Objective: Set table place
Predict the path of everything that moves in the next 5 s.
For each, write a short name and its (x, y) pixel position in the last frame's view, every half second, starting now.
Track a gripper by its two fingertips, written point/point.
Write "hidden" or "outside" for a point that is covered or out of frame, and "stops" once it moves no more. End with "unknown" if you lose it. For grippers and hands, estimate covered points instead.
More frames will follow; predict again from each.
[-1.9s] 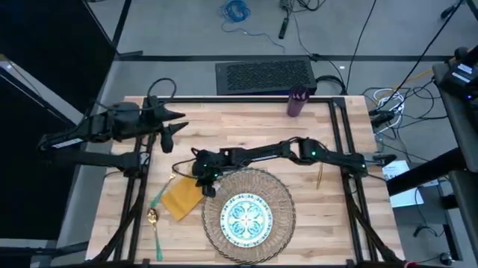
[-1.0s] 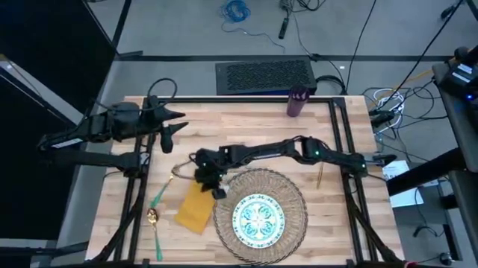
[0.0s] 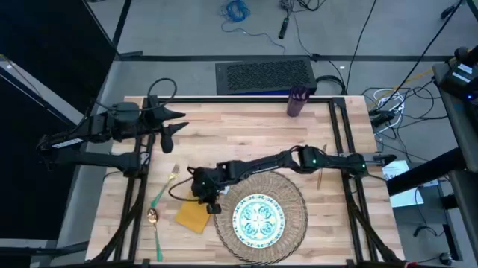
left gripper: (186, 115)/(188, 123) (186, 115)/(188, 123) (186, 115)/(188, 123) (186, 118)/(189, 126) (183, 138)/(185, 145) (178, 157)/(181, 163) (172, 166)/(177, 171) (164, 176)/(172, 181) (163, 181)/(171, 185) stops
right gripper: (199, 201)/(200, 203) (206, 206)/(208, 208) (209, 213)/(210, 215) (212, 198)/(214, 200) (238, 160)/(239, 162) (271, 134)/(272, 137) (290, 131)/(290, 133) (296, 130)/(296, 134) (297, 127)/(294, 136) (294, 127)/(291, 137) (293, 130)/(290, 141)

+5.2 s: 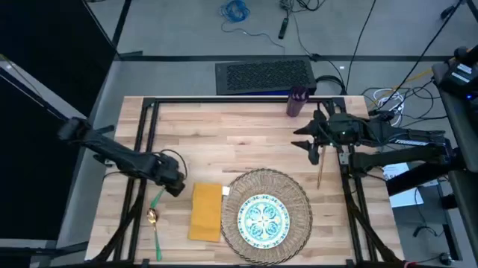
gold fork with green handle: (165, 186) (165, 186) (176, 183) (205, 191) (204, 197) (204, 204) (204, 210) stops
left gripper: (165, 182)/(169, 185) (166, 182)/(169, 184) (177, 179)/(180, 180) (204, 185)/(207, 186) (204, 193)/(207, 193) (203, 200)/(206, 200) (203, 205)/(207, 206) (201, 205)/(209, 205) (199, 201)/(208, 203) (189, 196)/(199, 198) (164, 220)/(174, 220)
right gripper: (293, 132)/(291, 143) (294, 134)/(292, 144) (294, 134)/(292, 144) (302, 144)/(302, 154) (311, 144)/(311, 155) (320, 145)/(320, 156) (327, 145)/(328, 156) stops

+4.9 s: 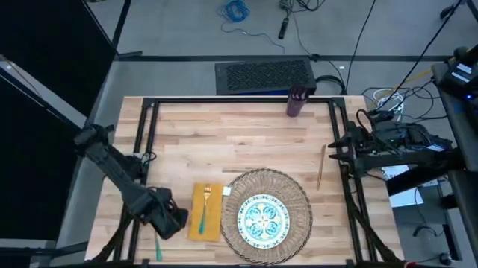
gold spoon with green handle: (155, 234) (155, 234) hidden hidden hidden hidden (239, 173) (256, 159) (276, 152) (279, 151) (259, 127)
left gripper: (167, 217)/(176, 217) (154, 234)/(164, 232) (153, 237)/(163, 236) (154, 240)/(160, 239) (159, 235)/(162, 235) (176, 224)/(179, 224) (216, 195)/(219, 197) (255, 163)/(257, 165) (276, 154)/(277, 156) (279, 153)/(279, 155) (260, 129)/(261, 131)
right gripper: (327, 146)/(328, 156) (327, 146)/(328, 156) (327, 145)/(328, 156) (327, 145)/(328, 156) (326, 145)/(327, 156) (324, 146)/(325, 156) (322, 146)/(323, 156) (304, 150)/(305, 160) (285, 151)/(287, 161) (280, 147)/(282, 158) (281, 136)/(278, 145)

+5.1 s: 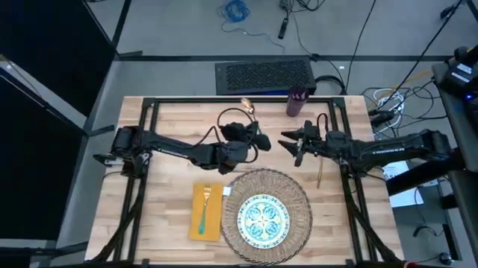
gold spoon with green handle: (254, 121) (267, 127) (270, 142) (270, 150) (272, 149) (276, 153) (278, 152) (280, 151) (298, 169) (315, 189) (320, 210)
left gripper: (255, 123)/(257, 125) (269, 129)/(270, 131) (271, 144)/(273, 146) (271, 151)/(273, 153) (273, 151)/(274, 153) (277, 152)/(278, 159) (267, 149)/(269, 157) (256, 146)/(260, 155) (235, 142)/(241, 150) (219, 147)/(227, 156) (209, 152)/(218, 161)
right gripper: (281, 133)/(278, 141) (278, 136)/(276, 146) (274, 140)/(274, 150) (273, 144)/(273, 151) (273, 149)/(273, 152) (273, 151)/(273, 154) (273, 149)/(273, 152) (273, 148)/(273, 150) (289, 166)/(290, 168) (307, 184)/(309, 186) (316, 203)/(319, 204)

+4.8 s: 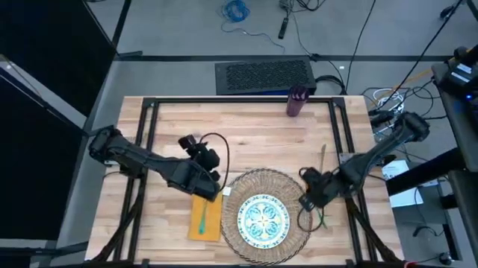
gold spoon with green handle: (318, 205) (322, 217) (326, 223) (329, 221) (326, 220) (323, 218) (323, 218) (324, 219) (323, 219) (322, 220) (322, 223)
left gripper: (211, 151)/(219, 160) (207, 154)/(216, 162) (205, 156)/(214, 164) (205, 156)/(214, 164) (204, 158)/(213, 166) (204, 159)/(213, 167) stops
right gripper: (314, 199)/(317, 200) (319, 210)/(321, 210) (322, 215)/(325, 215) (323, 213)/(327, 213) (320, 212)/(325, 211) (318, 215)/(325, 212) (322, 224)/(330, 221) (323, 224)/(329, 222) (322, 224)/(326, 223) stops

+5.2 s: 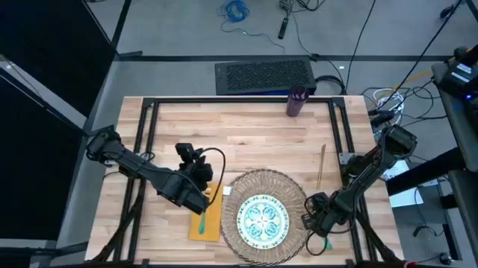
right gripper: (321, 227)/(325, 226) (321, 224)/(326, 223) (319, 220)/(327, 218) (317, 204)/(326, 202) (316, 180)/(325, 180) (316, 170)/(325, 170) (317, 170)/(324, 170) (317, 169)/(321, 169) (311, 169)/(314, 169) (308, 208)/(311, 208) (308, 227)/(311, 226)

